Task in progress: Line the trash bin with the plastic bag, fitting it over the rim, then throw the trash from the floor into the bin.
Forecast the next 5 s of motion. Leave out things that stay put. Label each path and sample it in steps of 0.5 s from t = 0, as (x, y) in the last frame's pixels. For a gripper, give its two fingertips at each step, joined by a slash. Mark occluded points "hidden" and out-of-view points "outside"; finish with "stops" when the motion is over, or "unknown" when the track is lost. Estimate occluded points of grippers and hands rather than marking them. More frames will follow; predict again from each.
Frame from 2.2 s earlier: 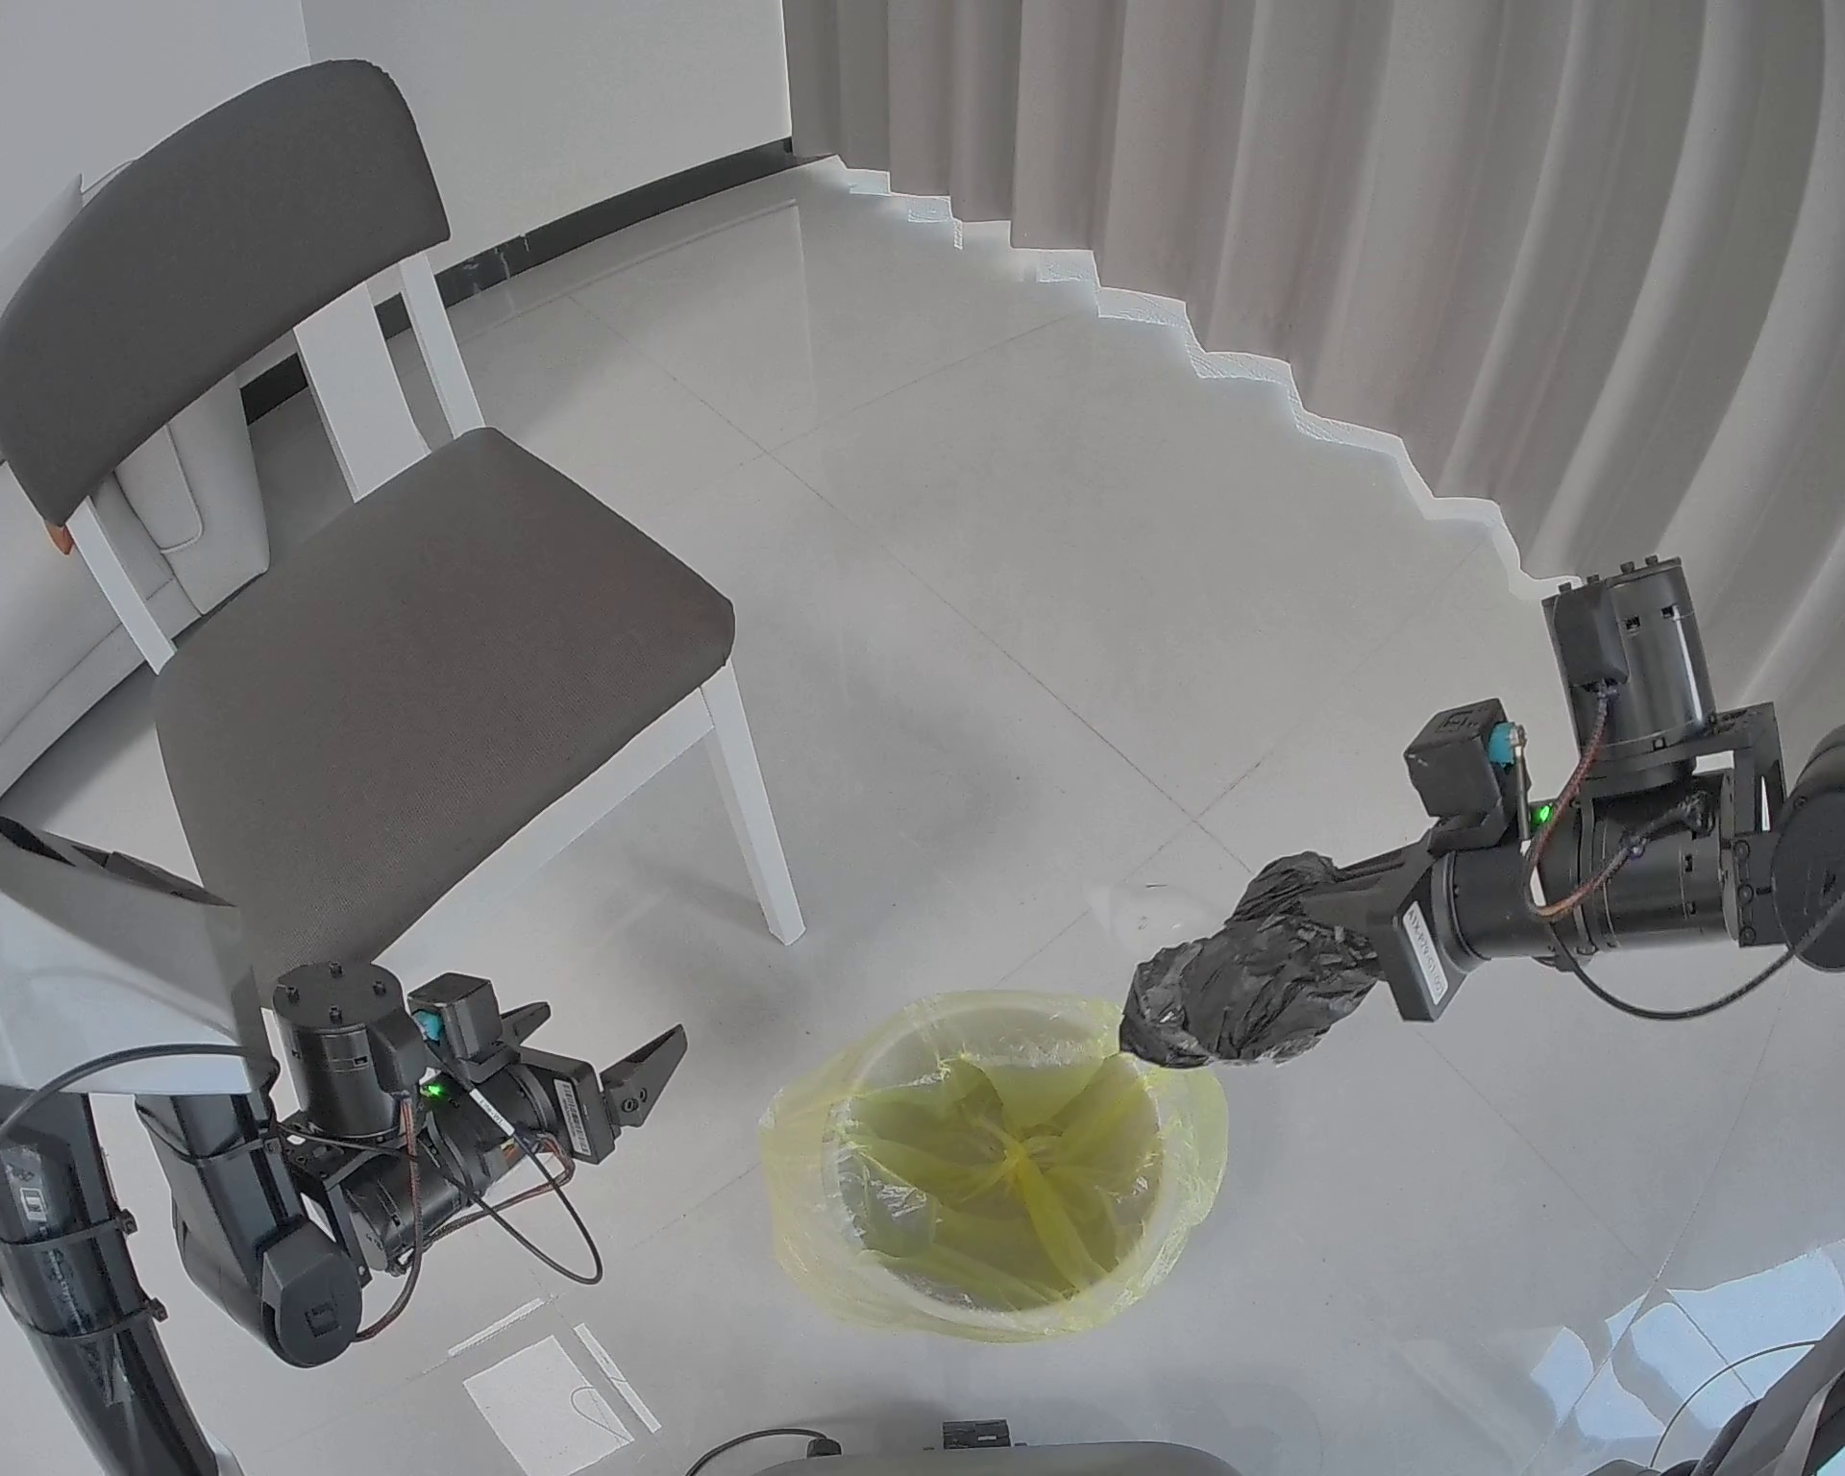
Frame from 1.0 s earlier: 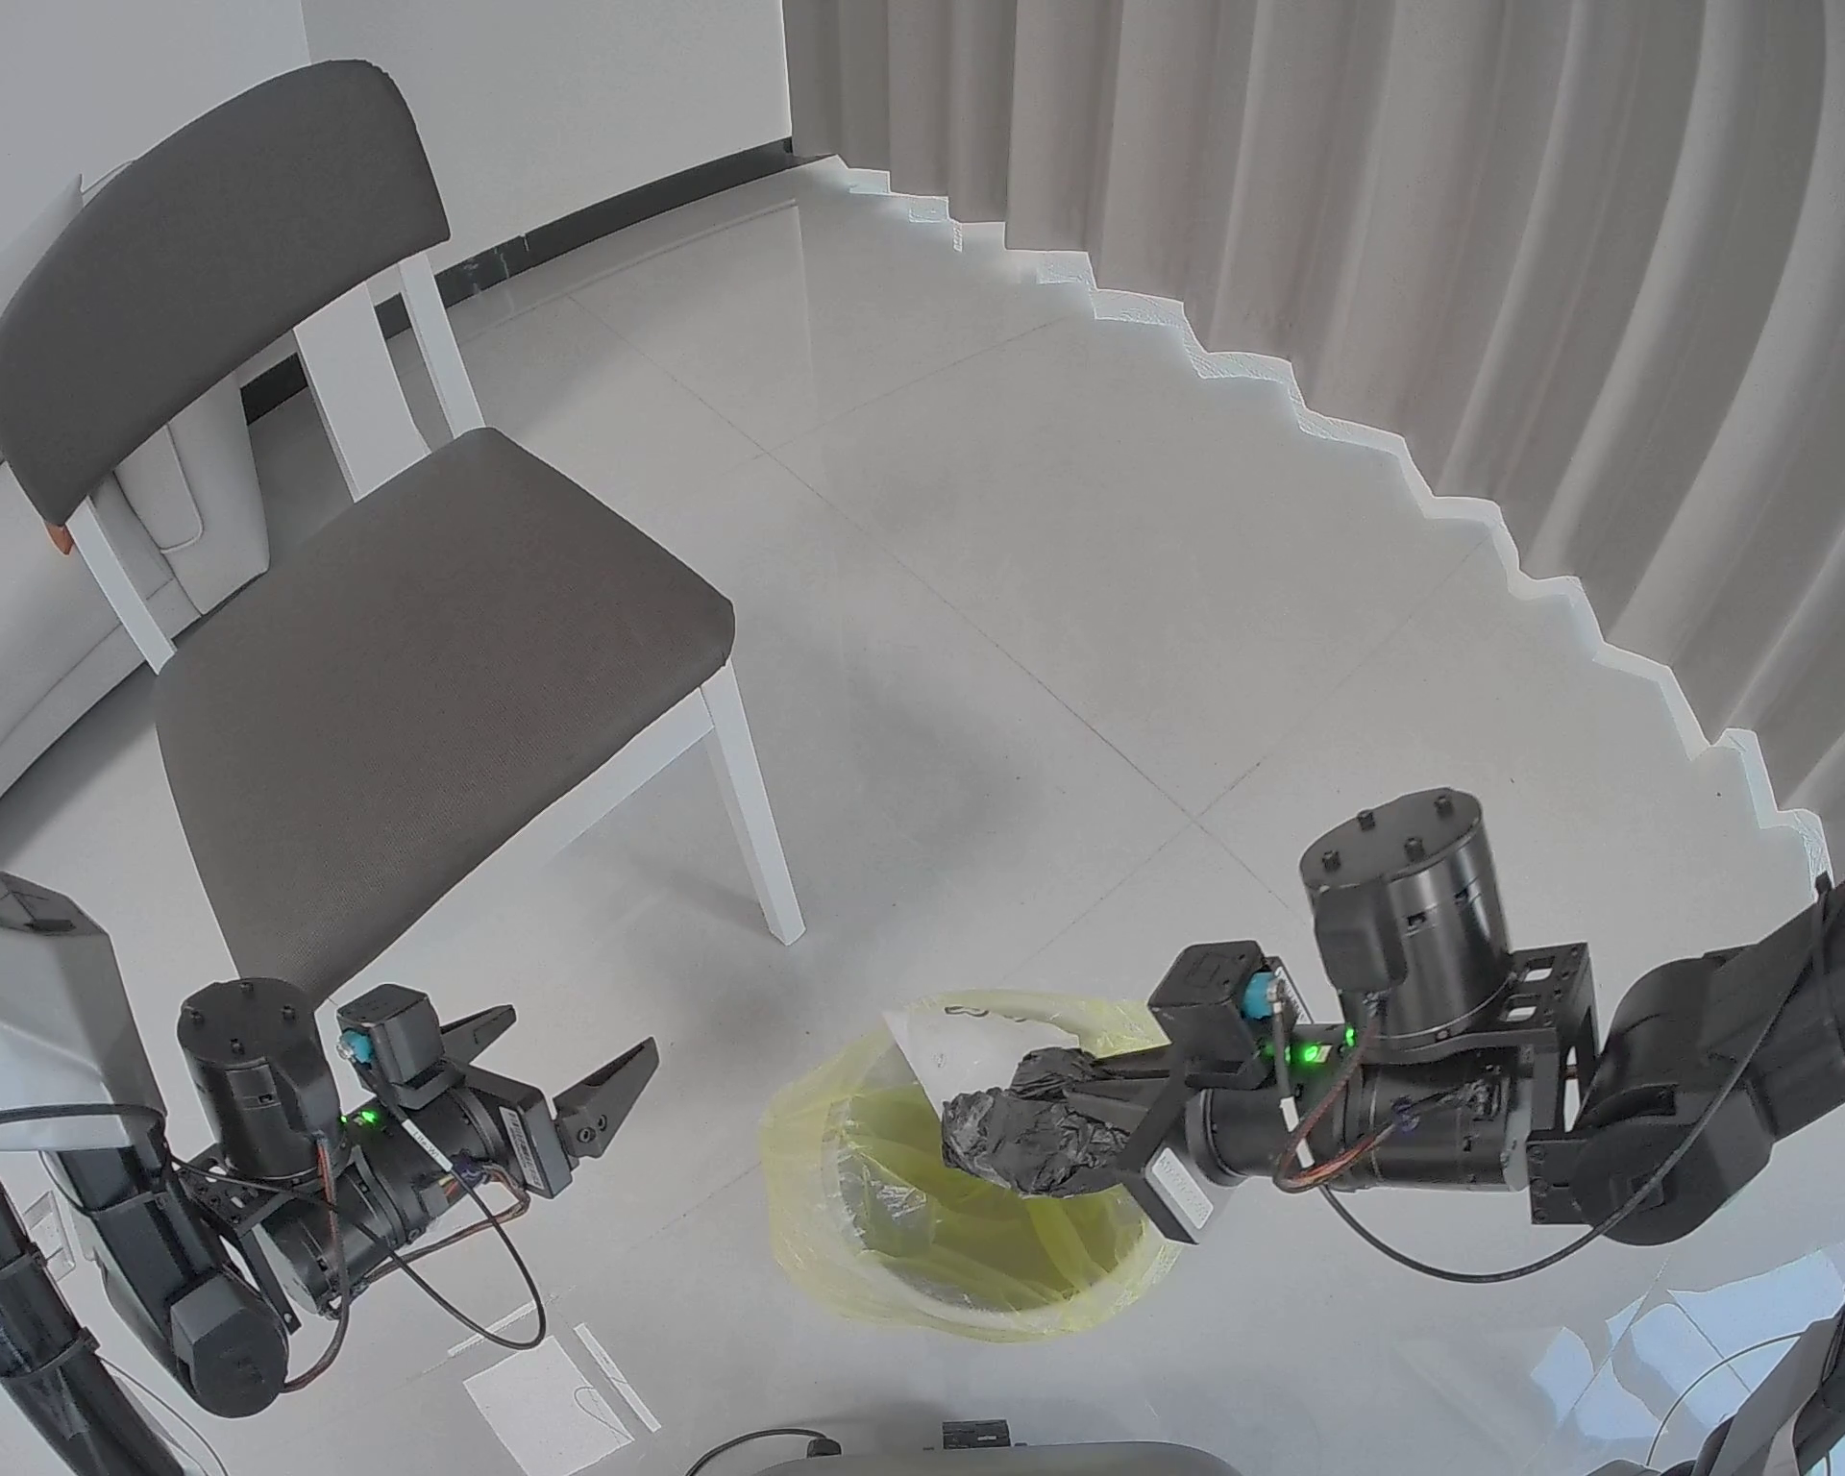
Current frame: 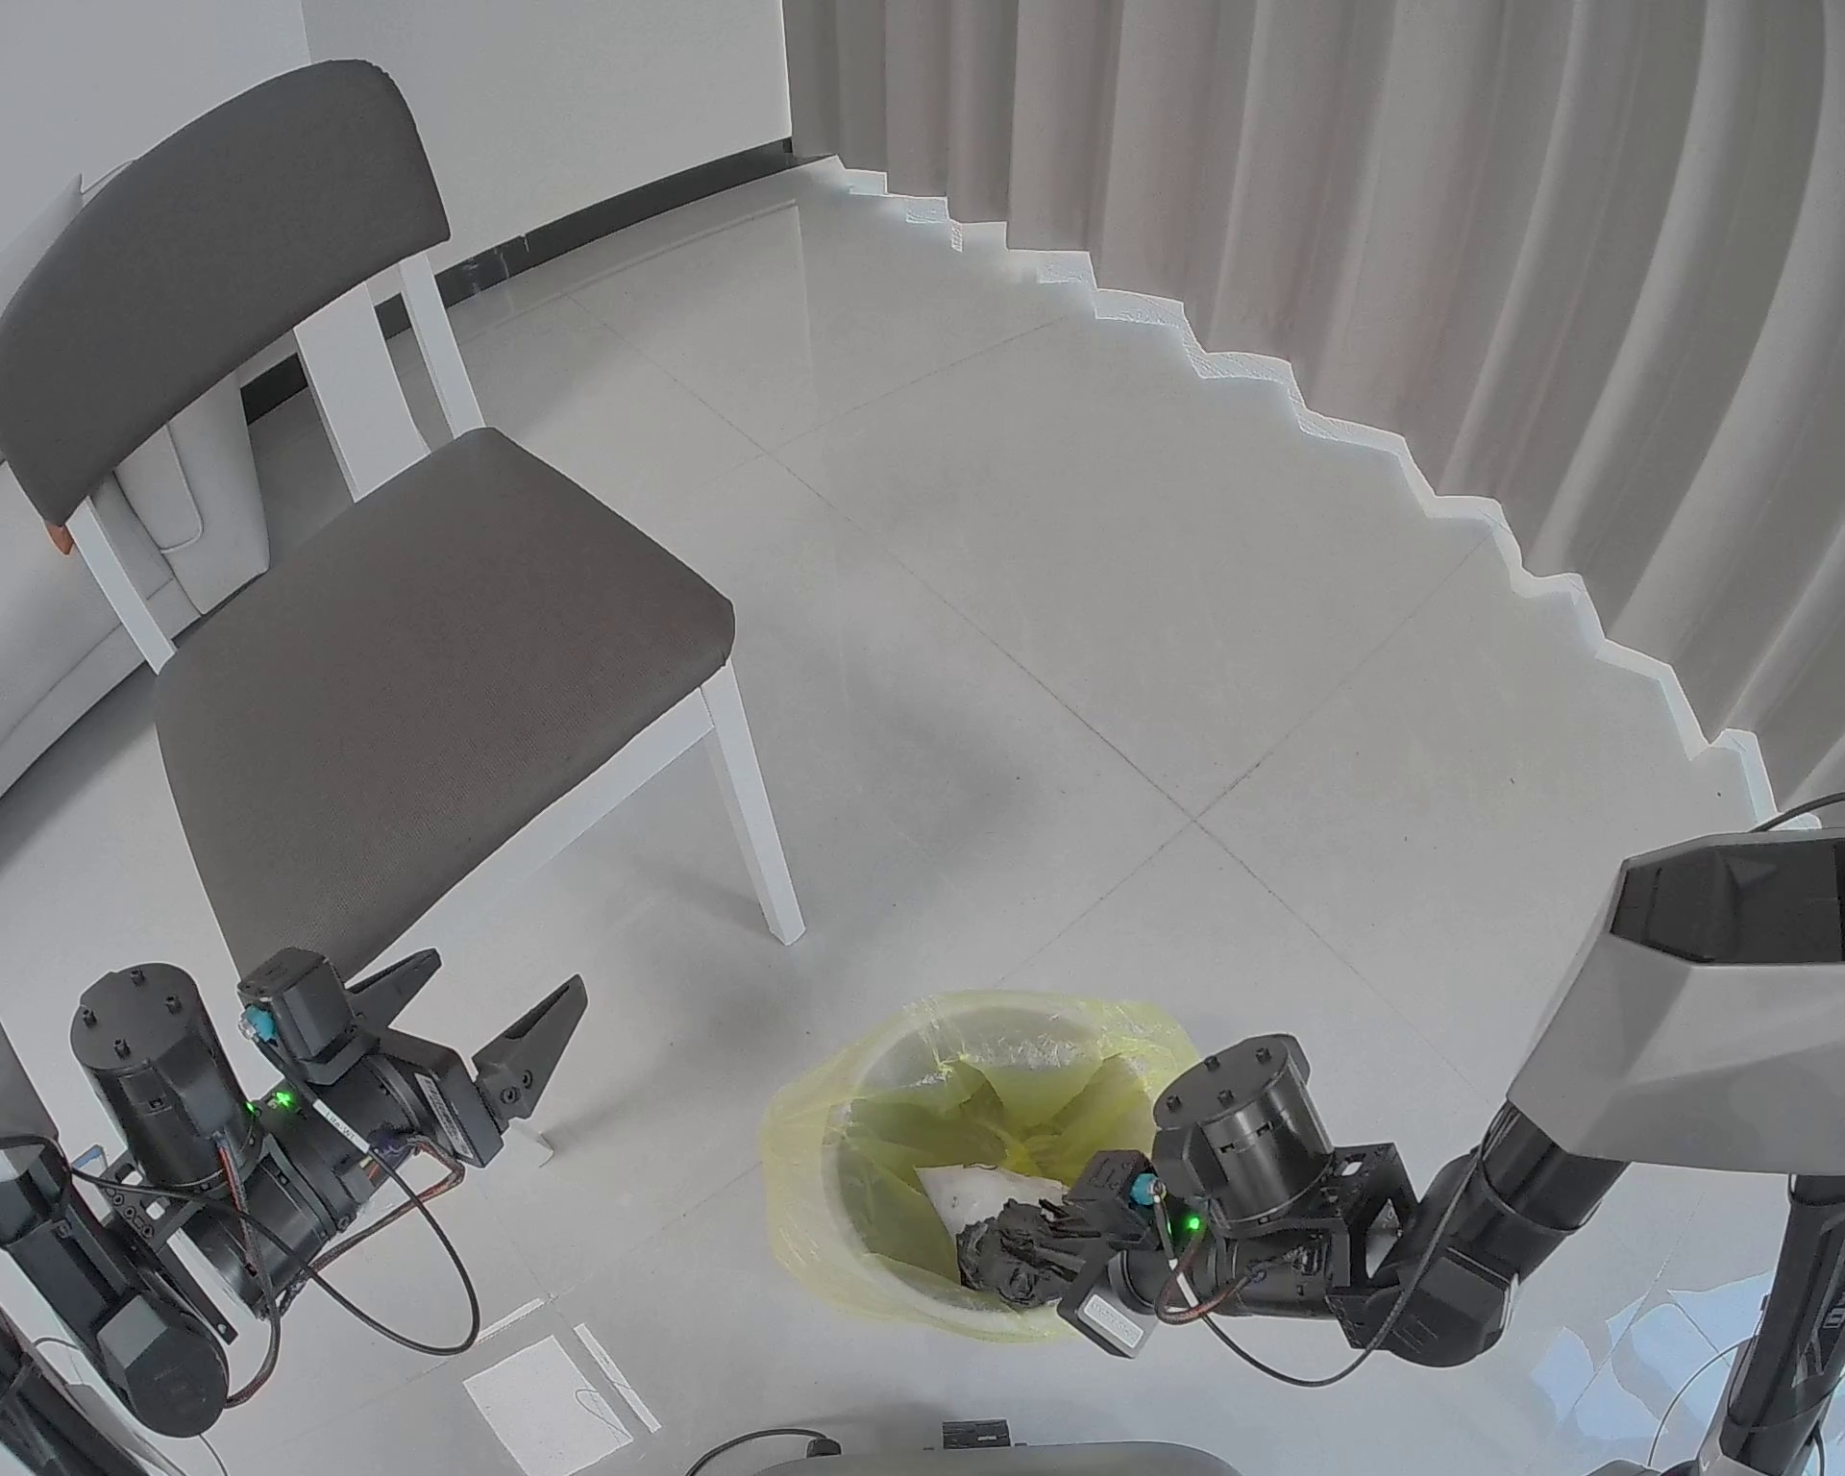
crumpled black plastic: (1023, 1251) (1015, 1152) (1009, 1124) (986, 1203) (985, 1214) (988, 1241) stops
white paper scrap: (989, 1211) (985, 1133) (989, 1108) (958, 1170) (961, 1178) (967, 1196) stops
robot's left gripper: (442, 965)/(582, 999) (432, 960)/(572, 991) (424, 960)/(563, 987) (412, 976)/(548, 995) (392, 975)/(528, 996) (420, 990)/(557, 1014) (474, 1000)/(615, 1028) (529, 1048)/(672, 1086) (519, 1034)/(663, 1069) (516, 1025)/(661, 1061) (514, 1016)/(660, 1054)
robot's right gripper: (1043, 1241)/(1049, 1233) (1033, 1096)/(1039, 1089) (994, 1058)/(999, 1051) (990, 1171)/(995, 1164) (976, 1186)/(990, 1166) (946, 1230)/(1023, 1122) (957, 1175)/(1043, 1061) (1155, 1075)/(1250, 989) (1211, 1045)/(1301, 980) (1168, 1042)/(1255, 985) (1131, 986)/(1215, 937)

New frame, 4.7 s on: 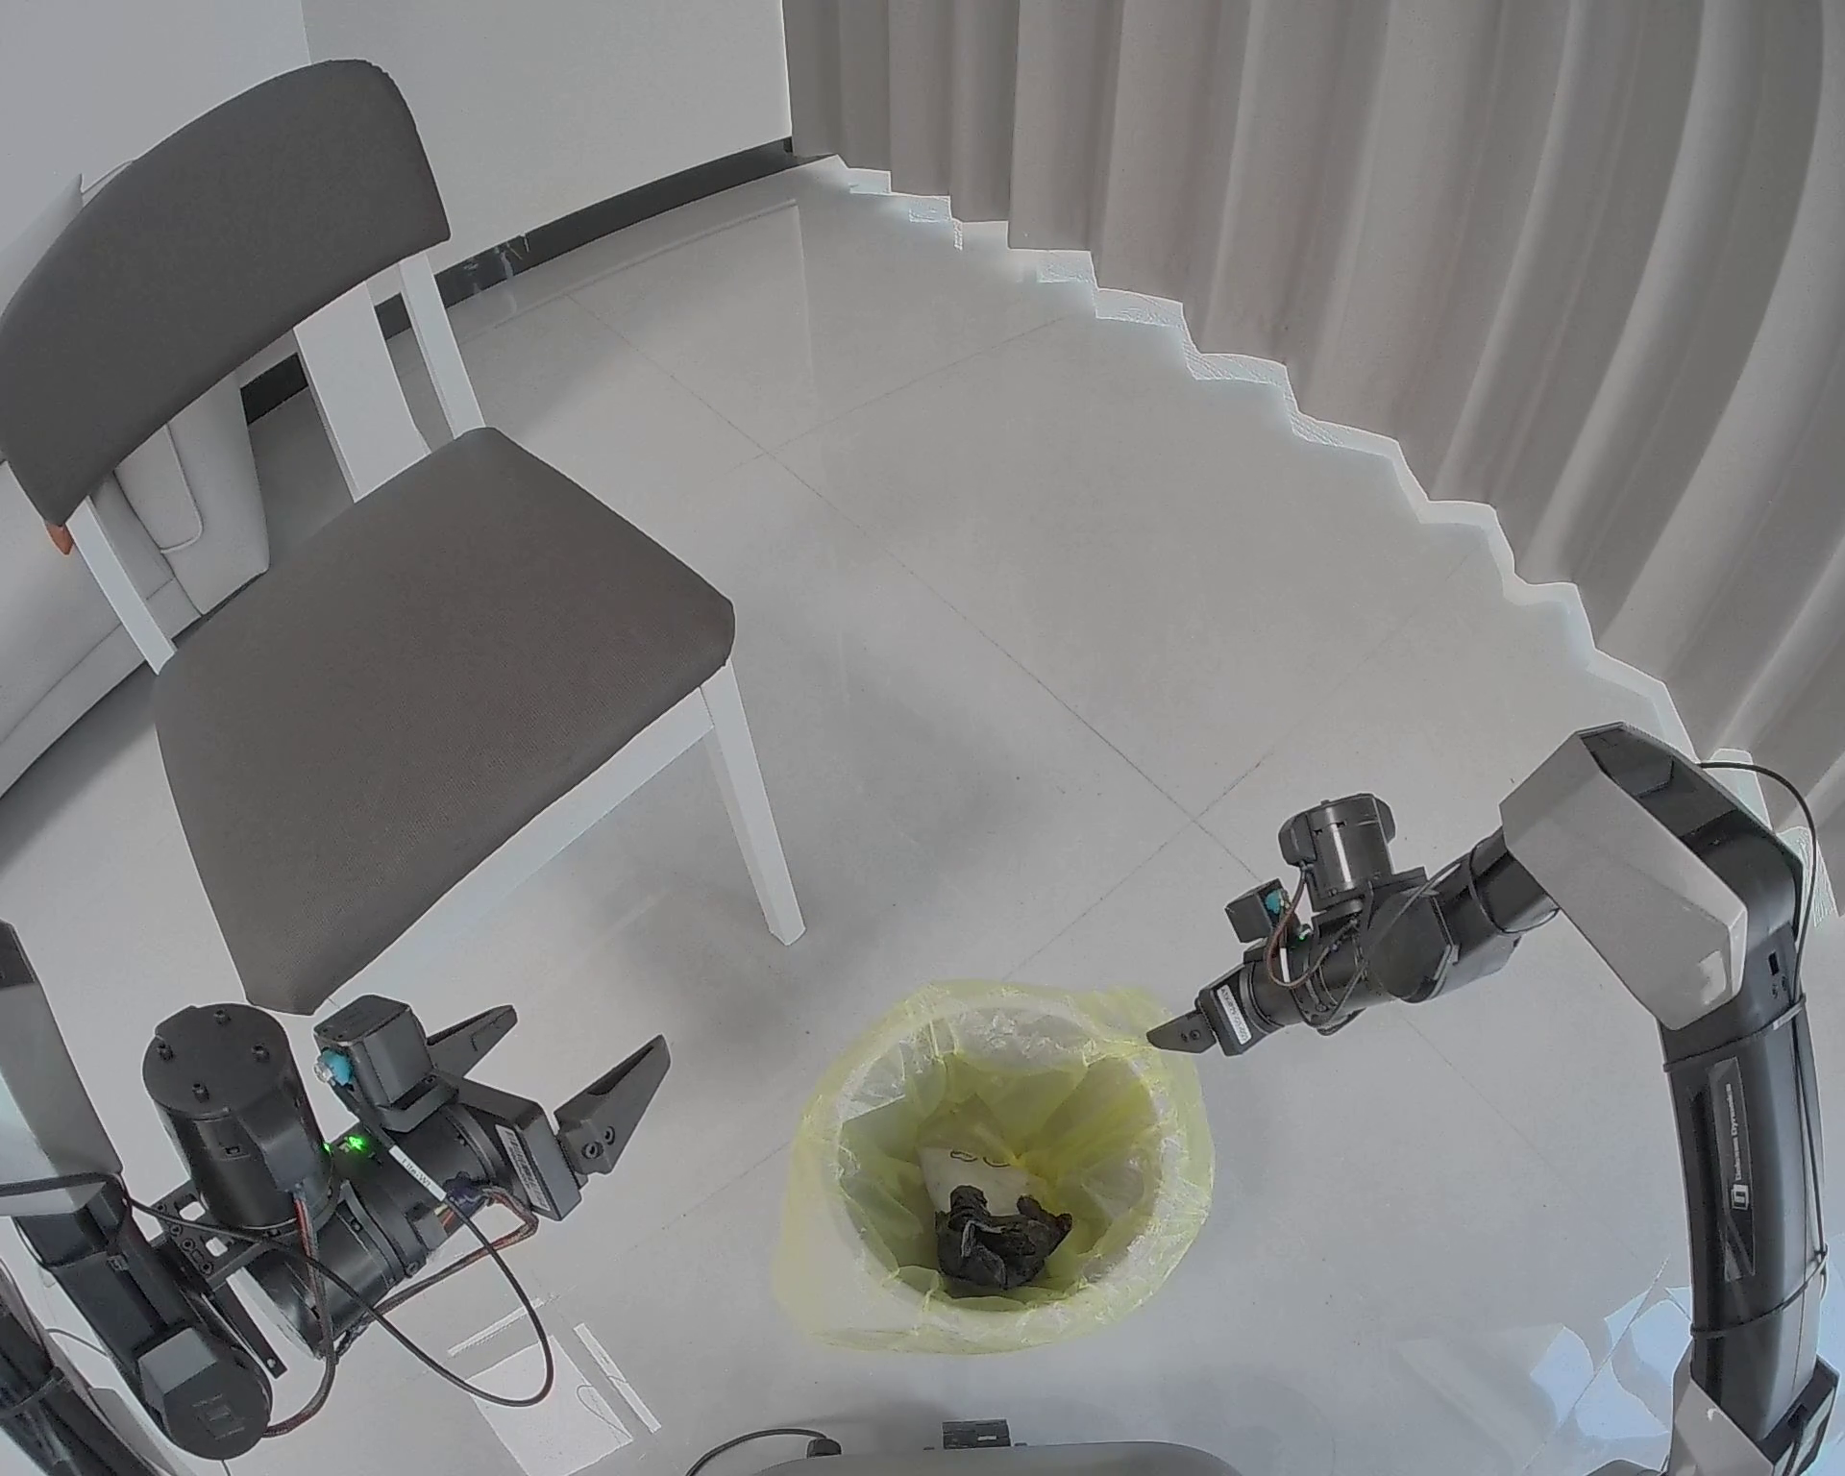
crumpled black plastic: (997, 1240) (996, 1243) (995, 1245) (995, 1245) (994, 1248) (992, 1253) (985, 1275) stops
white trash bin: (1003, 1162) (1001, 1164) (1000, 1165) (1000, 1165) (999, 1168) (995, 1175) (988, 1197) stops
yellow plastic bag: (997, 1168) (992, 1169) (989, 1170) (989, 1170) (988, 1173) (986, 1178) (979, 1200) stops
robot's left gripper: (518, 1022)/(663, 1059) (513, 1015)/(660, 1052) (513, 1018)/(658, 1050) (509, 1012)/(653, 1042) (501, 1001)/(646, 1025) (497, 993)/(643, 1018) (494, 994)/(642, 1015) (494, 992)/(643, 1015) (484, 967)/(629, 1012) (383, 921)/(517, 966) (243, 990)/(364, 1054)
robot's right gripper: (1154, 1033)/(1240, 979) (1124, 1030)/(1207, 982) (1158, 1039)/(1237, 991) (1206, 926)/(1289, 880) (1099, 917)/(1187, 868) (1039, 983)/(1123, 928) (1050, 1047)/(1127, 989) (1170, 941)/(1250, 891) (1320, 763)/(1412, 705) (1603, 719)/(1696, 649) outside

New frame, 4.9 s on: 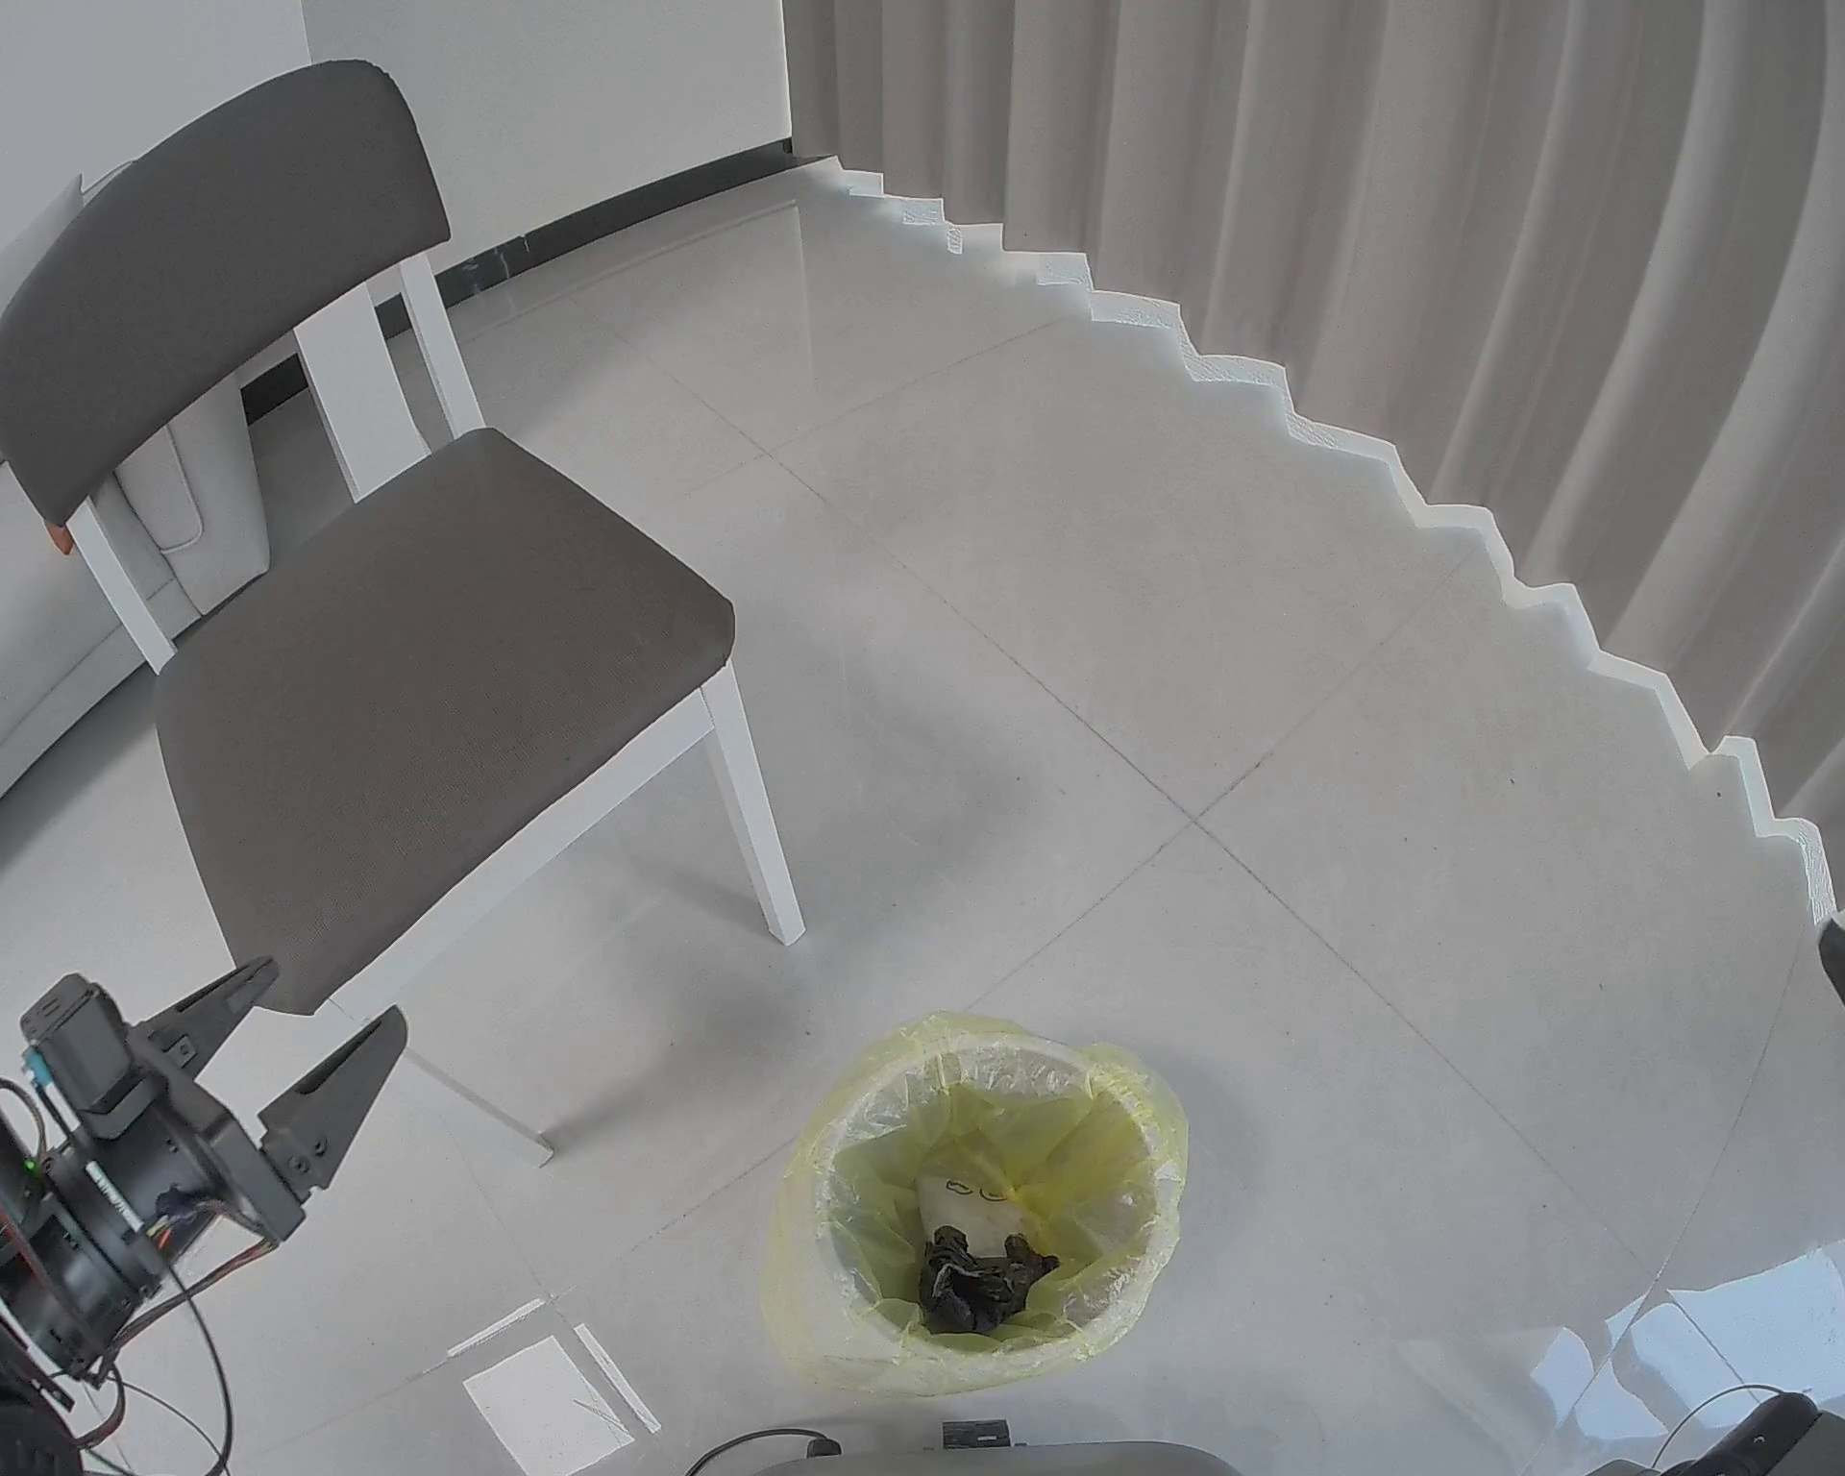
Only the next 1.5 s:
robot's left gripper: (276, 970)/(400, 1029) (142, 1167)/(259, 1264) (105, 1245)/(239, 1319) (100, 1245)/(232, 1312)
robot's right gripper: (1834, 921)/outside (1811, 1162)/outside (1726, 1259)/(1827, 1158) (1738, 1239)/(1837, 1168)

